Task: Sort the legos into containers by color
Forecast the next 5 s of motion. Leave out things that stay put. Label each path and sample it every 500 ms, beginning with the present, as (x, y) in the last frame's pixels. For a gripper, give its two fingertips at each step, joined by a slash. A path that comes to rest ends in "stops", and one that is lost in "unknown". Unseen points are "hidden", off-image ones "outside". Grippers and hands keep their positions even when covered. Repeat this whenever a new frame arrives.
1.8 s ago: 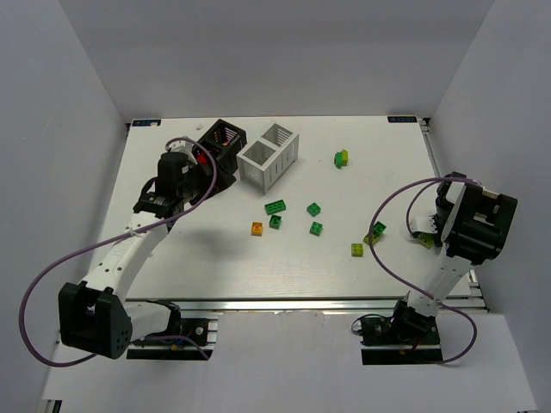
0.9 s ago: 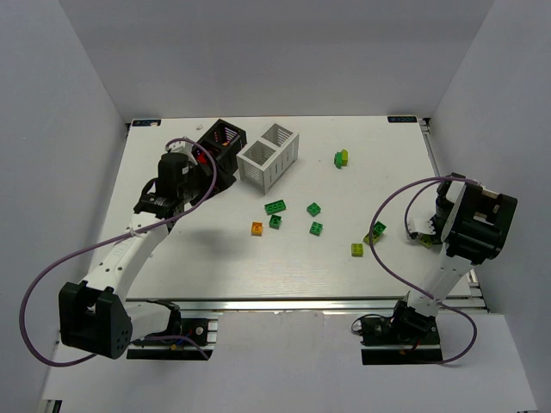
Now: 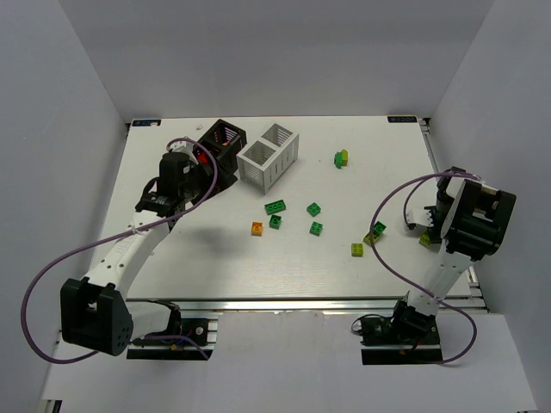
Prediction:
robot's right gripper: (462, 247)/(457, 226) (465, 250)/(460, 229) (472, 253)/(467, 232) (475, 253)/(469, 234) (475, 249)/(471, 236) (471, 250)/(468, 241) (466, 253)/(462, 242) (465, 256)/(460, 240) (467, 255)/(462, 238) (470, 257)/(465, 239) (471, 253)/(468, 240)

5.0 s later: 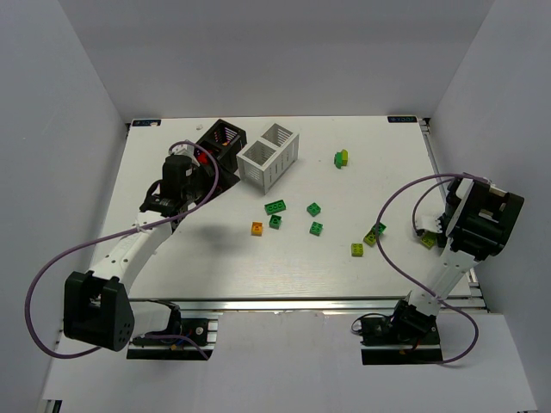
small lime brick: hidden hidden hidden hidden hidden hidden (277, 130) (277, 139) (277, 143) stops
robot's left gripper: (218, 191)/(238, 179) (218, 191)/(238, 179) (218, 191)/(238, 178) (219, 190)/(239, 177) (216, 187)/(237, 175) (207, 191)/(229, 180) (204, 208)/(225, 197) (204, 214)/(225, 201) (220, 214)/(223, 212) (242, 220)/(263, 217) (245, 226)/(264, 227)
robot's right gripper: (471, 254)/(467, 239) (472, 251)/(470, 243) (471, 249)/(469, 241) (463, 235)/(461, 226) (425, 177)/(425, 167) (297, 143)/(299, 134) (275, 134)/(280, 128) (273, 138)/(286, 124) (299, 127)/(300, 125) (328, 199)/(336, 179) (338, 194)/(349, 177)

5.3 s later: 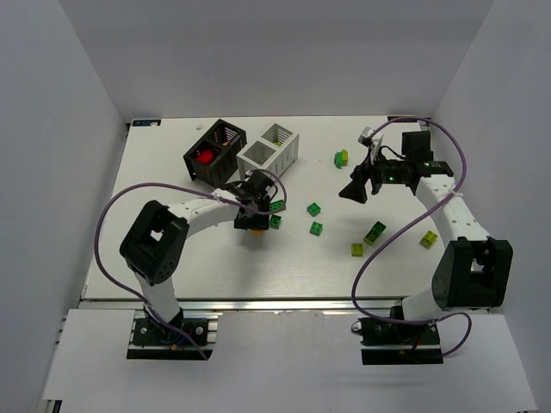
orange brick: (257, 229) (253, 227) hidden hidden hidden (224, 139) stops
long lime brick: (374, 235) (374, 235) (374, 235) (374, 235) (374, 235) (374, 235) (374, 235) (374, 235) (372, 236) (344, 220) (311, 201)
small green brick: (379, 228) (379, 228) (379, 228) (379, 228) (379, 228) (379, 228) (379, 228) (379, 228) hidden hidden (319, 195)
robot's left gripper: (247, 227)/(263, 228) (249, 228)/(259, 228) (228, 152)/(238, 149) (222, 134)/(231, 132) (216, 131)/(233, 126) (213, 150)/(228, 145) (210, 197)/(227, 190) (214, 199)/(230, 191) (222, 196)/(237, 188) (269, 202)/(281, 195) (295, 197)/(296, 188)
robot's right gripper: (339, 193)/(350, 176) (341, 192)/(352, 177) (348, 181)/(348, 181) (348, 186)/(348, 186) (347, 188)/(349, 186) (357, 200)/(372, 185) (370, 219)/(387, 204) (372, 230)/(383, 218) (376, 235)/(381, 229) (350, 204)/(353, 195) (310, 199)/(312, 188)

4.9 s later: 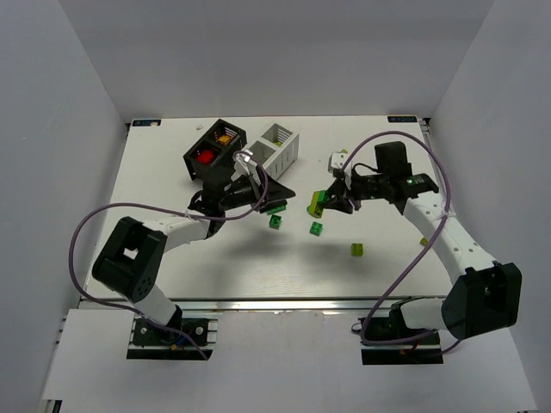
long lime brick: (316, 204) (301, 190) (301, 187) (300, 185) (299, 183) (277, 165) (257, 127) (243, 133) (231, 151) (241, 141) (264, 125)
small green brick: (323, 198) (309, 184) (308, 181) (308, 179) (307, 177) (318, 176) (298, 160) (280, 157) (264, 158) hidden hidden
robot's left gripper: (287, 201)/(294, 193) (297, 201)/(296, 189) (301, 200)/(298, 186) (301, 194)/(299, 185) (299, 190)/(297, 182) (277, 171)/(274, 163) (253, 125)/(258, 122) (230, 164)/(237, 160) (224, 162)/(232, 158) (236, 149)/(243, 145) (269, 126)/(276, 122)
robot's right gripper: (323, 204)/(324, 194) (308, 191)/(311, 180) (306, 188)/(310, 177) (303, 186)/(307, 176) (305, 184)/(309, 175) (315, 183)/(321, 173) (294, 164)/(299, 156) (258, 158)/(263, 150) (254, 154)/(263, 143) (280, 140)/(280, 140) (341, 164)/(343, 162)

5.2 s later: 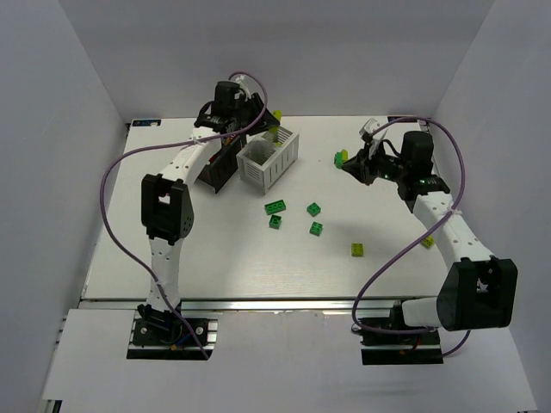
small lime brick: (429, 239) (429, 239) (429, 239) (429, 239) (429, 239) (429, 239) (429, 239) (429, 239) (429, 239) (417, 230) (355, 177)
long lime brick: (275, 122) (274, 130) (275, 132) (276, 141) stops
robot's left gripper: (270, 126)/(278, 123) (270, 134)/(278, 129) (270, 136)/(279, 130) (273, 133)/(274, 132) (233, 157)/(251, 150) (218, 190)/(236, 181) (218, 200)/(236, 190) (218, 202)/(236, 191) (218, 202)/(236, 192) (218, 204)/(235, 194) (212, 202)/(230, 192)
robot's right gripper: (342, 166)/(343, 163) (344, 169)/(346, 167) (344, 170)/(347, 166) (342, 177)/(355, 163) (361, 194)/(383, 181) (396, 210)/(424, 212) (412, 223)/(439, 233) (415, 229)/(441, 240) (414, 234)/(436, 245) (410, 228)/(420, 232) (341, 174)/(349, 169)

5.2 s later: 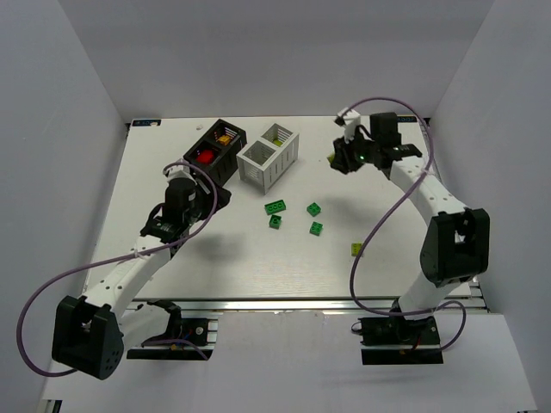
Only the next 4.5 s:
small lime brick: (333, 158) (291, 127) (284, 134) (278, 140) stops
robot's left gripper: (211, 203)/(229, 193) (201, 208)/(220, 198) (200, 211)/(219, 200) (199, 212)/(219, 201) (199, 212)/(219, 201) (198, 211)/(218, 200) (201, 211)/(220, 200) (203, 213)/(221, 201) (205, 215)/(224, 204) (224, 207)/(241, 197)
robot's right gripper: (331, 165)/(338, 160) (284, 122)/(290, 117) (273, 128)/(280, 122) (271, 133)/(284, 122) (272, 136)/(282, 128) (290, 123)/(297, 118) (339, 136)/(360, 131) (338, 155)/(355, 153) (334, 160)/(350, 157) (332, 160)/(344, 157)

